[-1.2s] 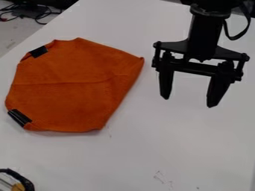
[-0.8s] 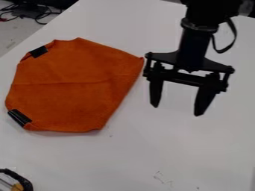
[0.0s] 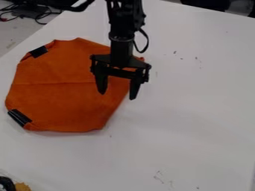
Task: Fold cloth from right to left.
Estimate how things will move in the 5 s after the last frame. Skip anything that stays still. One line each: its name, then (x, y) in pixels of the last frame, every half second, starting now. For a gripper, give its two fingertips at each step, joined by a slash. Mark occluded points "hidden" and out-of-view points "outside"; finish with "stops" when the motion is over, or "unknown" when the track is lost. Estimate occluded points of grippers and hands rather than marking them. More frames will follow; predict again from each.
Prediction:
orange cloth: (71, 85) (71, 85) (72, 85) (73, 86) (67, 83) (55, 78) (44, 75) (43, 78) (44, 81) stops
black robot gripper: (102, 94)/(132, 100) (104, 103)/(129, 108) (109, 103)/(123, 106) (111, 100)/(118, 101) (96, 78)/(103, 78) (63, 61)/(69, 59) (30, 58)/(36, 55) (20, 71)/(31, 65) (13, 88)/(33, 77) (14, 68)/(39, 60) (45, 55)/(76, 52)

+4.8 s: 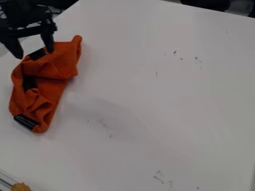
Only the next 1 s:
black robot gripper: (20, 59)/(51, 53) (79, 52)/(110, 51) (123, 56)/(155, 58)

